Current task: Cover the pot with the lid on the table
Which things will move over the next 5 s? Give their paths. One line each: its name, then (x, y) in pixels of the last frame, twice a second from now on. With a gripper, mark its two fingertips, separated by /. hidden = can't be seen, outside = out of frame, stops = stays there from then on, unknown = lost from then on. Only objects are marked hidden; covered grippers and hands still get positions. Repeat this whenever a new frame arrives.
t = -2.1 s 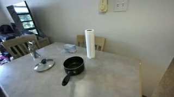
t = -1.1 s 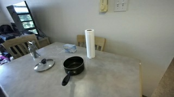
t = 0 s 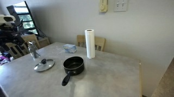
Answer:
glass lid with black knob: (44, 65) (44, 65) (44, 65) (44, 65) (44, 65) (44, 65) (44, 64) (44, 63) (47, 60) (53, 55) (60, 50)
black robot gripper: (8, 50)/(23, 44) (12, 52)/(26, 49) (20, 58)/(34, 55) (26, 60)/(39, 56) (32, 60)/(44, 57) (37, 61)/(47, 58) (39, 60)/(46, 58) (41, 60)/(45, 59) (45, 57)/(47, 57) (52, 52)/(54, 52) (59, 47)/(61, 47)

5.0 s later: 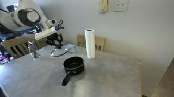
glass lid with black knob: (60, 50) (68, 51) (71, 53) (72, 57) (72, 61) (72, 62) (73, 62) (73, 62) stops
black robot gripper: (59, 47)/(61, 47) (67, 47)/(69, 47) (70, 50)/(72, 50) (71, 53)/(72, 54) (71, 57)/(73, 58) (72, 58)/(73, 59) (72, 59)/(74, 59) (72, 59)/(75, 59) (72, 59)/(76, 59) (70, 57)/(78, 55) (67, 51)/(79, 48)

